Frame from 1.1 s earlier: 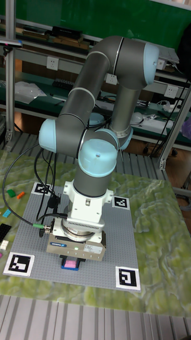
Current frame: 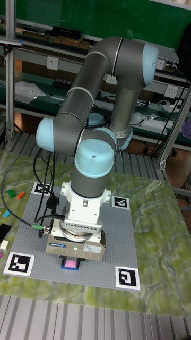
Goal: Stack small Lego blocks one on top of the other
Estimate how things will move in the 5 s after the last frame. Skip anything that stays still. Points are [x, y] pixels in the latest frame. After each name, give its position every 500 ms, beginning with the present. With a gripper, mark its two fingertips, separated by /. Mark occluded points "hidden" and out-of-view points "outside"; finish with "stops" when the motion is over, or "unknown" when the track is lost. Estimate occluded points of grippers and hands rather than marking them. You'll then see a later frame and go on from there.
gray Lego baseplate: [77, 236] [75, 235] [73, 234] stops
robot gripper: [64, 265]/[77, 266] [61, 265]/[82, 265] [60, 263]/[85, 262] [63, 260]/[88, 259] [66, 261]/[91, 260] [68, 262]/[94, 262] [70, 263]/[95, 263] [70, 264]/[95, 264] [72, 263]/[95, 264] [77, 259]/[94, 261] [77, 259]/[95, 260]

